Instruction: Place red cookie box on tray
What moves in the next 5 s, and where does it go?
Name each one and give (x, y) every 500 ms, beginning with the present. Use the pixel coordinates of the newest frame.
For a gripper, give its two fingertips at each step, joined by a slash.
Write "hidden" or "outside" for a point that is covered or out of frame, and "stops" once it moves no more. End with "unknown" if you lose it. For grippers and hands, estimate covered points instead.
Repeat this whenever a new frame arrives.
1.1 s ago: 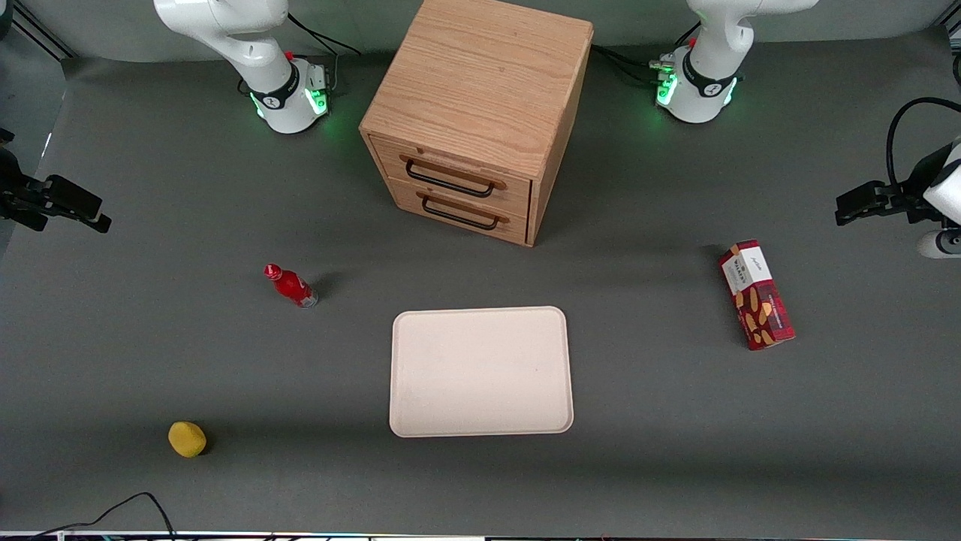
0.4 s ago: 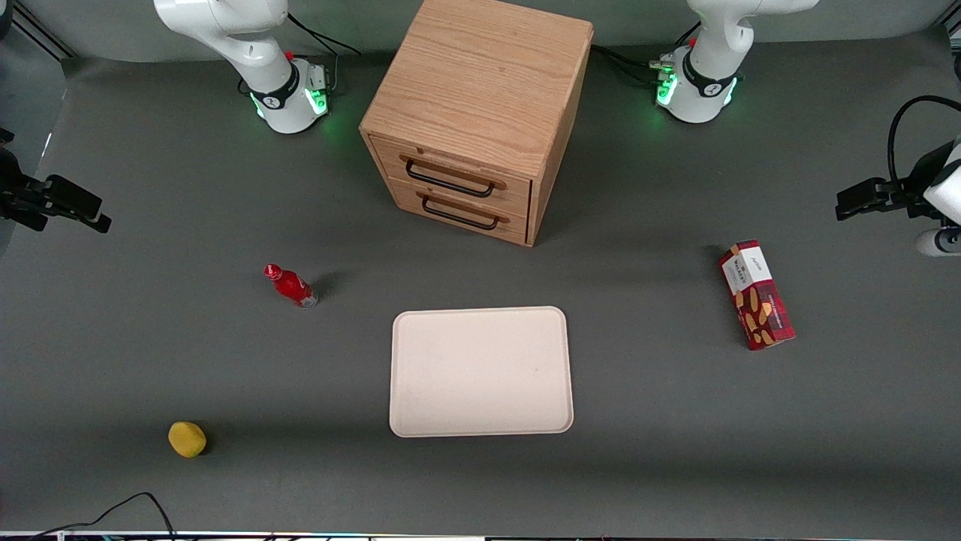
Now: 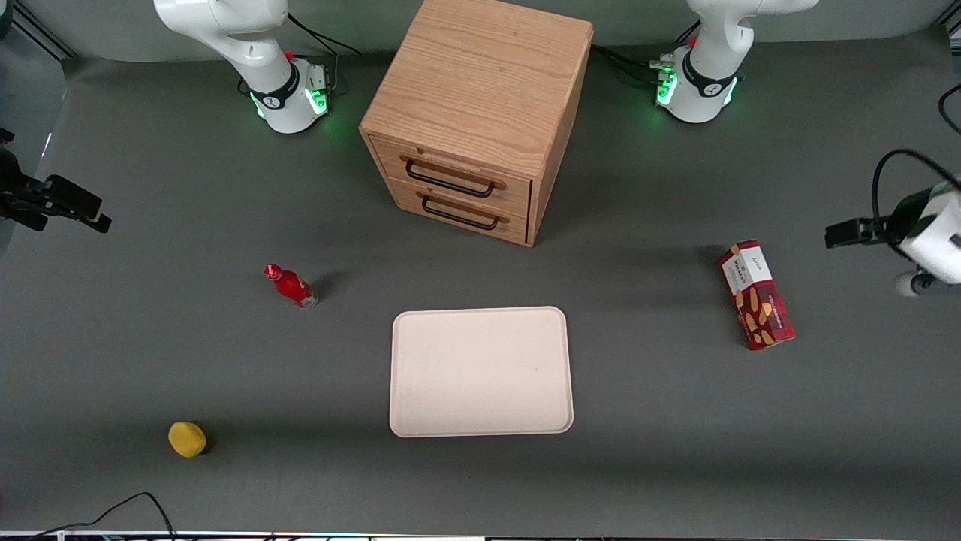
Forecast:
red cookie box: (757, 296) (757, 296) (757, 296) (757, 296) (757, 296) (751, 286) (763, 240) (715, 228) (605, 274) (572, 307) (541, 339)
gripper: (829, 243)/(890, 239) (786, 291)/(835, 284) (765, 312)/(807, 303) (752, 311)/(791, 303) (753, 311)/(773, 306) (753, 302)/(762, 300) (765, 259)/(775, 257) (714, 249)/(726, 247) (603, 296)/(615, 293) (547, 349)/(557, 345) (543, 363)/(551, 359)

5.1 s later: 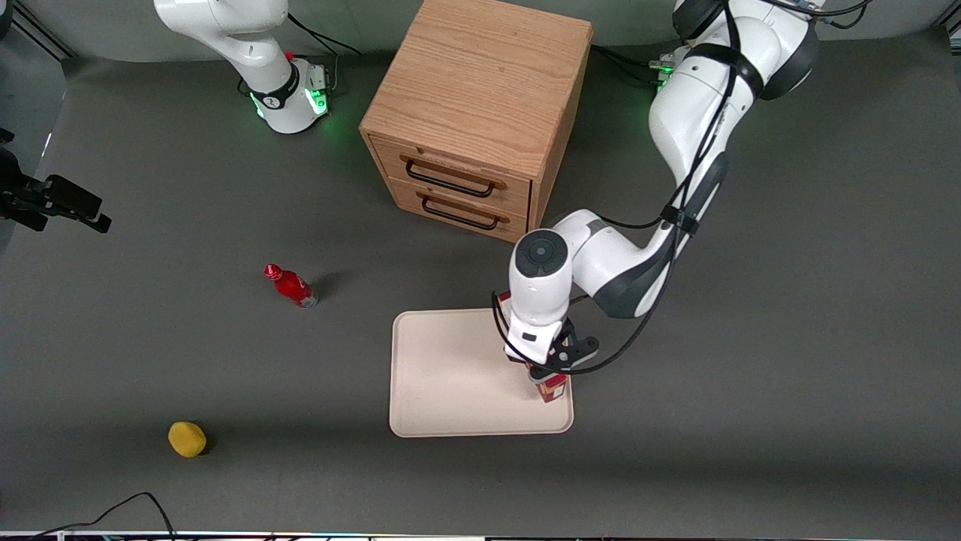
gripper: (534, 360)/(543, 355) (527, 359)/(536, 355) (524, 359)/(533, 356) (526, 370)/(535, 367) (532, 381)/(542, 378) (535, 383)/(544, 380) (525, 383)/(551, 377) (516, 387)/(558, 375) (548, 349)/(597, 341) (628, 288)/(687, 287) (785, 251)/(847, 251)

